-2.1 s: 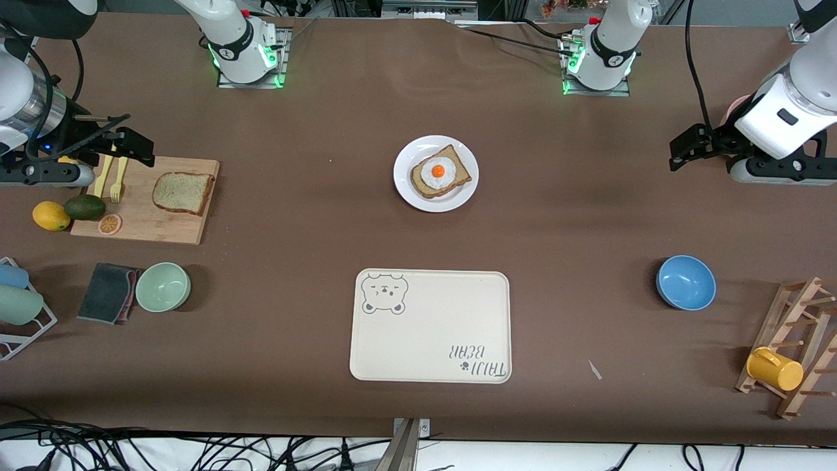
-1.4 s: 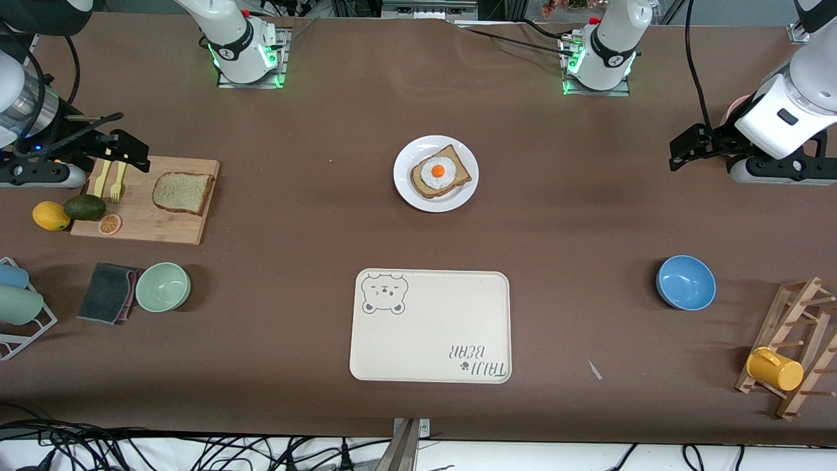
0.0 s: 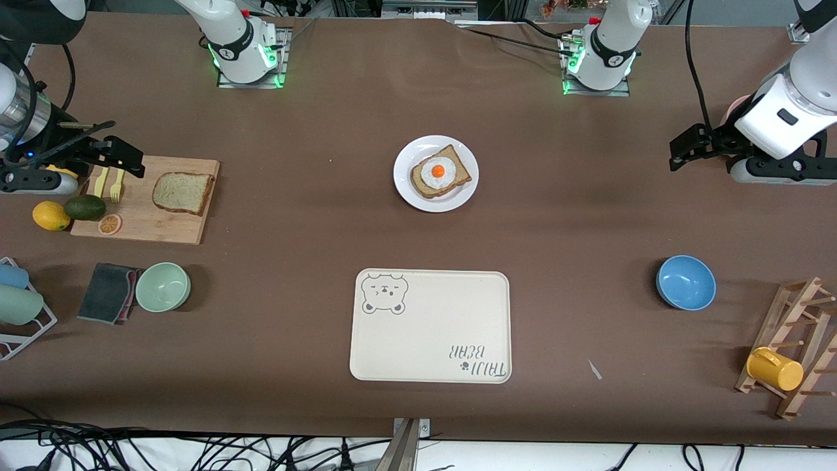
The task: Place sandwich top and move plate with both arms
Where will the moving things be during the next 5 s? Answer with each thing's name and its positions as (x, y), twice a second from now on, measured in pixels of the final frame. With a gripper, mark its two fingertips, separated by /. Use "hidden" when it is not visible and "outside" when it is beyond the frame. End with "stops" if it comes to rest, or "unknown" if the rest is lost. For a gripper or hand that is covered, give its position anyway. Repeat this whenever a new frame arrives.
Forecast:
plain bread slice: (183, 192) (183, 192) (183, 192) (183, 192) (183, 192) (183, 192) (183, 192) (186, 192) (199, 190) (241, 198) (295, 213)
robot's right gripper: (89, 172)/(140, 173) (104, 174)/(153, 175) (146, 195)/(189, 195) (178, 197)/(216, 198) (192, 196)/(227, 201) (188, 194)/(217, 199) (192, 192)/(207, 195) (198, 192)/(202, 193) (212, 179)/(216, 179) (242, 186)/(246, 186) (308, 204)/(312, 202)

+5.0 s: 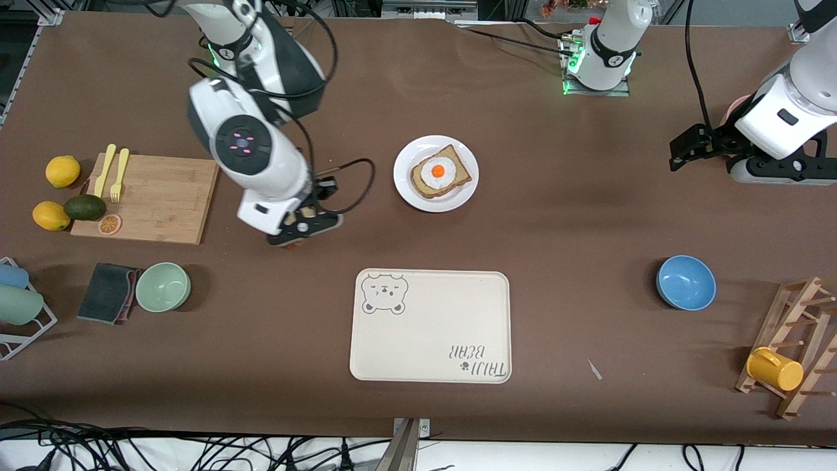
plain bread slice: (296, 213) (374, 214) (413, 188) (433, 178) stops
robot's left gripper: (672, 165)/(724, 167) (672, 165)/(724, 167) (672, 165)/(724, 167) (672, 165)/(724, 167) (672, 165)/(724, 167) (672, 165)/(724, 167) (673, 165)/(725, 167) (664, 168)/(715, 171) (610, 178)/(654, 184) (528, 197)/(562, 205) (500, 200)/(524, 215)
robot's right gripper: (309, 204)/(313, 202) (394, 193)/(398, 191) (427, 171)/(430, 170) (447, 161)/(450, 160) (448, 162)/(452, 160) (438, 166)/(463, 160) (375, 172)/(417, 167) (263, 191)/(308, 194) (173, 199)/(219, 203) (102, 178)/(150, 184) (79, 168)/(128, 177)

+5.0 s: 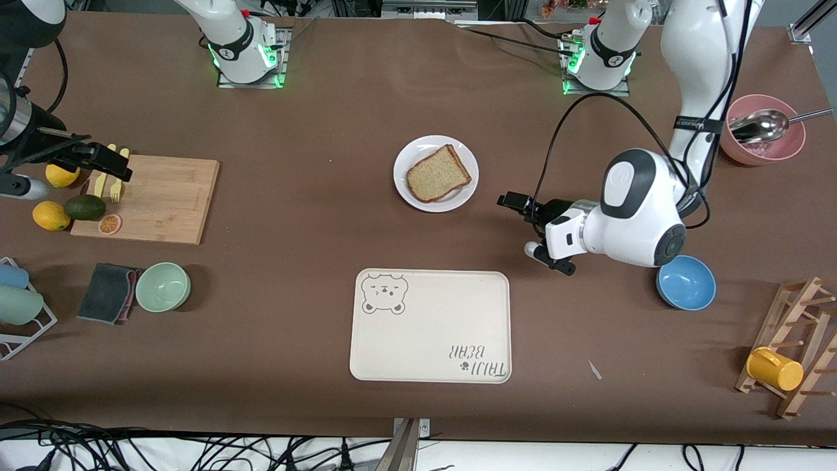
plain bread slice: (438, 174) (438, 174) (438, 174) (438, 174) (438, 174) (438, 174) (437, 174) (435, 175) (433, 190) (432, 226) (441, 281)
white round plate: (435, 173) (435, 173) (435, 173) (435, 173) (435, 173) (435, 173) (435, 173) (434, 174) (432, 188) (429, 224) (435, 279)
toast with fried egg: (441, 173) (441, 173) (441, 173) (441, 173) (441, 173) (441, 173) (440, 173) (438, 173) (436, 187) (434, 223) (441, 277)
robot's left gripper: (500, 200)/(524, 215) (486, 203)/(504, 220) (471, 202)/(483, 216) (464, 200)/(472, 212) (460, 196)/(466, 206) (459, 196)/(464, 203) (456, 195)/(459, 198) (457, 195)/(457, 196) (459, 204)/(459, 205) (458, 239)/(459, 240) (476, 293)/(477, 294)

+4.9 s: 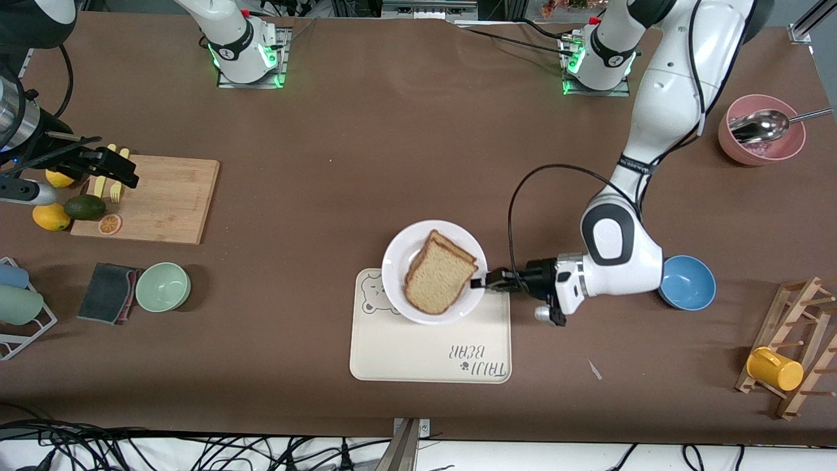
plain bread slice: (439, 275) (449, 322) (447, 329) (443, 326) stops
white round plate: (434, 272) (443, 318) (441, 325) (437, 322) stops
toast with fried egg: (439, 271) (449, 317) (447, 324) (443, 320) stops
robot's left gripper: (472, 285)/(473, 286) (485, 329)/(486, 329) (473, 329)/(474, 329) (468, 325)/(469, 325) (467, 325)/(476, 327) (476, 329)/(491, 333) (488, 320)/(509, 330) (518, 303)/(545, 318) (576, 273)/(610, 292) (632, 250)/(680, 263) (700, 214)/(757, 222)

